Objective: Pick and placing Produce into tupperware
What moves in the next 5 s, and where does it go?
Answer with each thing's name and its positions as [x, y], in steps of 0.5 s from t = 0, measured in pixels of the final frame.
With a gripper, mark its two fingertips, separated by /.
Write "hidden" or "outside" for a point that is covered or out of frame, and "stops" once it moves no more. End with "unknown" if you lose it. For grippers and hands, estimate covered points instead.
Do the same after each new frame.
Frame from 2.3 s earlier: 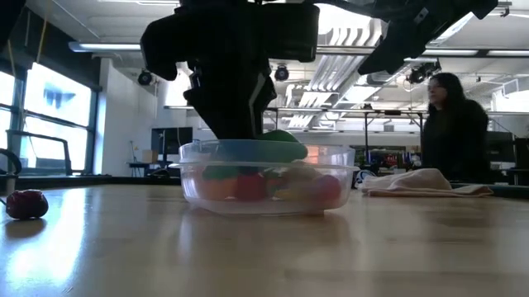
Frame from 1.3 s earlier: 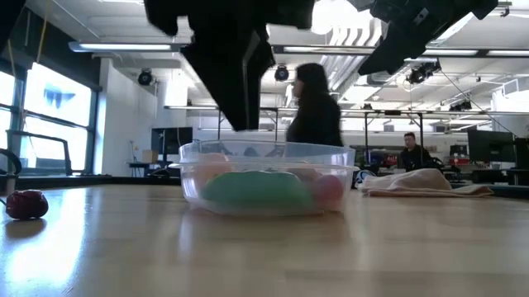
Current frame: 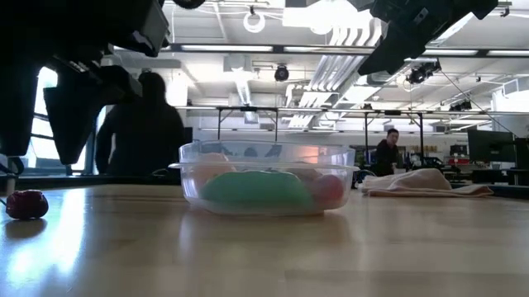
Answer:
dark red toy fruit: [26, 205] [26, 205] [26, 205] [26, 205] [26, 205] [28, 205] [29, 204] [29, 203] [67, 176] [172, 106] [231, 96]
robot's left gripper: [74, 146]/[26, 135] [68, 170]/[20, 163] [56, 188]/[1, 181] [64, 187]/[14, 184] [61, 188]/[11, 185] [53, 188]/[22, 185] [44, 186]/[35, 186] [46, 186]/[28, 184] [58, 180]/[42, 179] [178, 85]/[172, 84] [254, 84]/[252, 83]

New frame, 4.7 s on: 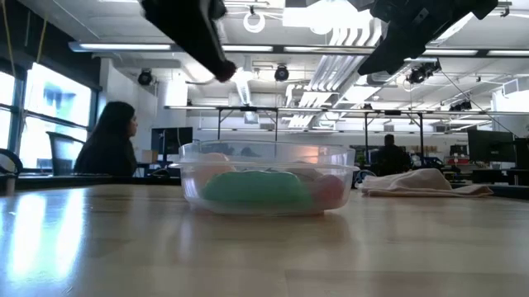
dark red toy fruit: [225, 71] [234, 113] [244, 154] [250, 174] [250, 174] hidden hidden hidden hidden hidden hidden
robot's left gripper: [224, 60]/[221, 60] [264, 112]/[262, 112] [266, 137]/[264, 138] [261, 152]/[259, 153] [261, 152]/[259, 153] [264, 150]/[259, 153] [275, 101]/[276, 99] [269, 90]/[267, 88] [223, 47]/[223, 47] outside outside

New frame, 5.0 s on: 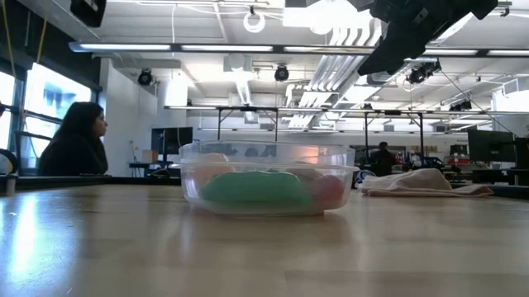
robot's left gripper: outside outside outside [119, 5]/[119, 5] [122, 24]/[122, 23] [122, 30]/[122, 30] [122, 32]/[122, 31] [122, 32]/[122, 31] [122, 31]/[122, 31] [122, 32]/[122, 32] [122, 36]/[121, 36]
robot's right gripper: [360, 71]/[359, 73] [360, 71]/[359, 73] [360, 71]/[359, 73] [360, 71]/[359, 73] [360, 71]/[359, 73] [360, 71]/[359, 73] [360, 71]/[359, 73] [356, 65]/[355, 67] outside outside outside

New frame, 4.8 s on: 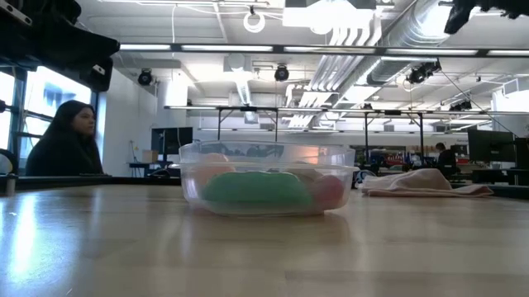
robot's left gripper: [122, 36]/[121, 35] [122, 37]/[121, 36] [122, 37]/[121, 36] [122, 37]/[121, 36] [122, 37]/[121, 36] [122, 37]/[121, 36] [122, 37]/[121, 36] [115, 31]/[115, 31] [69, 4]/[69, 3] stops
robot's right gripper: outside outside/[427, 3] [420, 51]/[420, 52] [417, 66]/[417, 66] [416, 79]/[416, 79] stops

